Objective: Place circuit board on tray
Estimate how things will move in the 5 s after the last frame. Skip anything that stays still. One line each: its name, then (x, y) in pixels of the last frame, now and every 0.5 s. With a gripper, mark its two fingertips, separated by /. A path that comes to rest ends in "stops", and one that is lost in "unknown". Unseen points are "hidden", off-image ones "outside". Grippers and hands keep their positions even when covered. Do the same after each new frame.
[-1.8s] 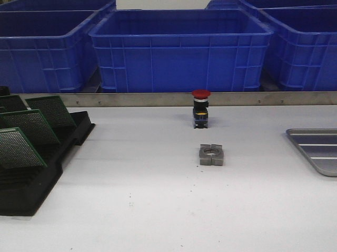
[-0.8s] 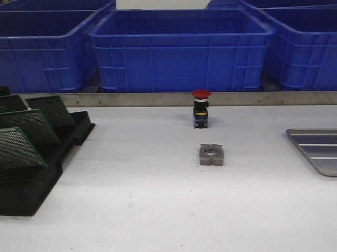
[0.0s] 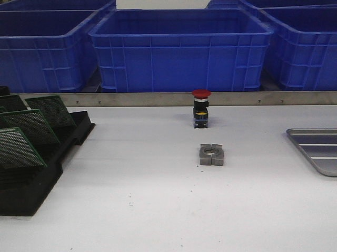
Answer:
green perforated circuit board: (13, 149) (13, 149) (32, 127) (115, 74) (193, 80) (193, 80) (193, 79) (193, 79) (193, 78) (197, 83) (227, 100)
robot's left gripper: outside (9, 135)/(5, 151) (15, 121)/(15, 121) (113, 51)/(113, 51) (187, 58)/(187, 57) (187, 58)/(187, 58) (187, 57)/(187, 57) (187, 57)/(187, 57) (188, 57)/(188, 56) (187, 58)/(188, 57) (181, 60)/(195, 52)
robot's right gripper: outside outside outside outside outside outside outside outside (224, 54)/(228, 62) (214, 71)/(214, 72) (248, 105)/(248, 105)

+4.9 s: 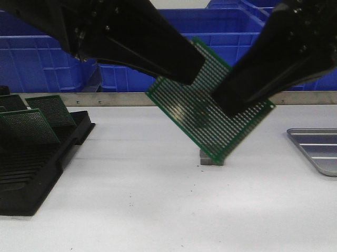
green perforated circuit board: (210, 100) (297, 100) (332, 109) (333, 139) (332, 146) stops
green perforated circuit board: (30, 128) (30, 128) (30, 128) (30, 128) (30, 128) (30, 128) (30, 128) (31, 120) (61, 100) (110, 81) (128, 77)
robot's left gripper: (182, 60)/(195, 52) (178, 60)/(194, 53) (178, 59)/(194, 53) (171, 58)/(186, 51) (76, 66)/(85, 76) (34, 77)/(32, 101) (39, 104)/(38, 124) (38, 113)/(38, 115) (70, 62)/(70, 63) (127, 41)/(127, 41) (130, 45)/(130, 45)
robot's right gripper: (227, 87)/(227, 87) (314, 98)/(314, 98) outside (336, 103)/outside (336, 103)/outside (336, 104)/outside (334, 105)/outside (332, 106)/outside (326, 70)/outside (275, 62)/(286, 60) (191, 73)/(197, 64)

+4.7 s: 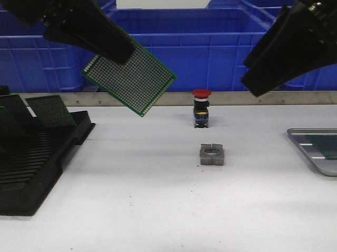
green perforated circuit board: (129, 74) (128, 79) (128, 82) (189, 85) (260, 91) (336, 111) (331, 146) (330, 151) stops
robot's left gripper: (129, 43)/(129, 43) (130, 46)/(130, 46) (130, 46)/(130, 46) (128, 40)/(132, 45) (127, 39)/(132, 44) (127, 39)/(132, 44) (128, 37)/(134, 42) (111, 31)/(112, 31) outside outside outside
robot's right gripper: (251, 71)/(255, 63) (155, 86)/(166, 77) (142, 88)/(142, 88) (161, 98)/(161, 98) (269, 89)/(269, 90) outside outside outside outside outside outside

